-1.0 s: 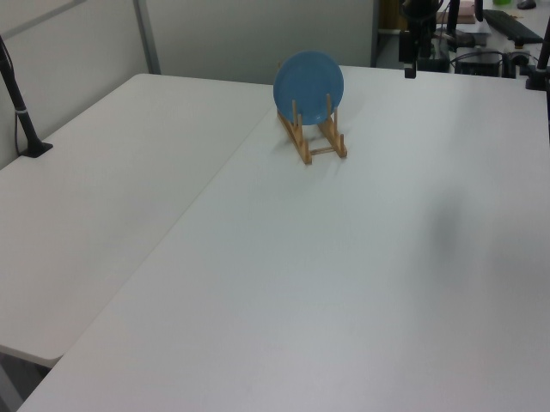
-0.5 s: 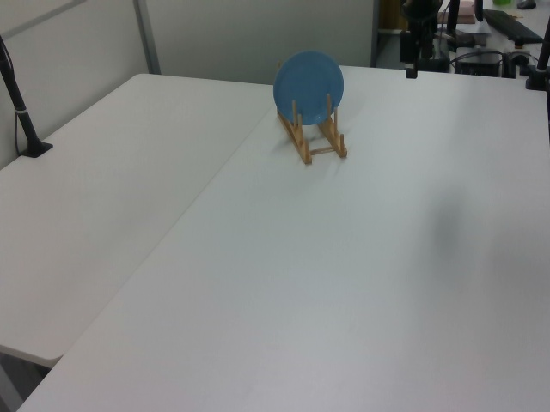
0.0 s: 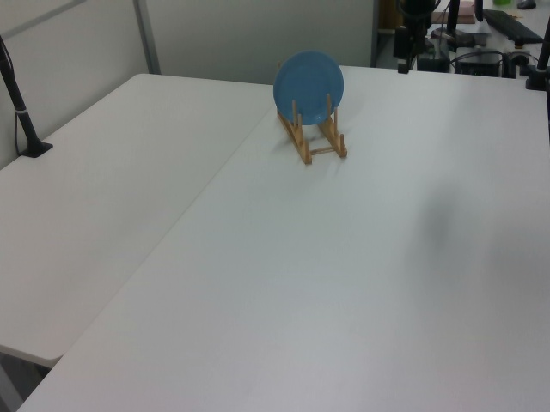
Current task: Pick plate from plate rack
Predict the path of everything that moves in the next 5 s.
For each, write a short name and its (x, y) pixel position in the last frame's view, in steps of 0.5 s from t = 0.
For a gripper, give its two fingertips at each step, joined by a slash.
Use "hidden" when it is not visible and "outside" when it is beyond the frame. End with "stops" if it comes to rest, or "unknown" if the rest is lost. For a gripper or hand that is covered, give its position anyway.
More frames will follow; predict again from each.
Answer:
blue plate: (308, 88) (308, 88) (308, 88) (308, 88) (308, 87) (306, 85) (306, 74) (308, 56) (306, 57) (323, 91) (374, 146)
gripper: (417, 54)/(403, 73) (385, 37)/(369, 53) (359, 39)/(342, 54) (339, 46)/(328, 58) (332, 55)/(325, 62) (332, 56)/(328, 60) (330, 57)/(329, 58) (331, 36)/(331, 37) (334, 27)/(333, 28) (337, 70)/(336, 70) (367, 121)/(367, 121)

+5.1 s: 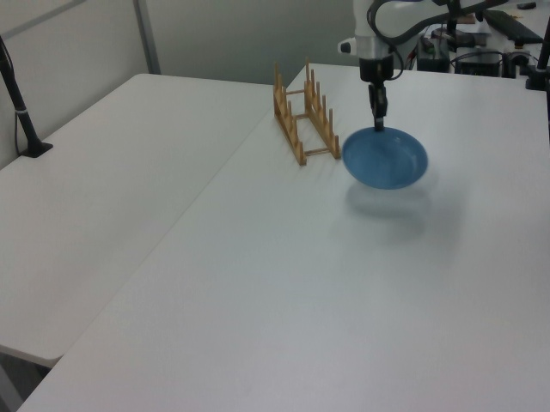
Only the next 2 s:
blue plate: (384, 158) (418, 184) (418, 200) (419, 204) (419, 205)
gripper: (377, 129)/(378, 129) (395, 163)/(396, 164) (391, 176)/(393, 176) (377, 146)/(386, 157) (399, 74)/(391, 90)

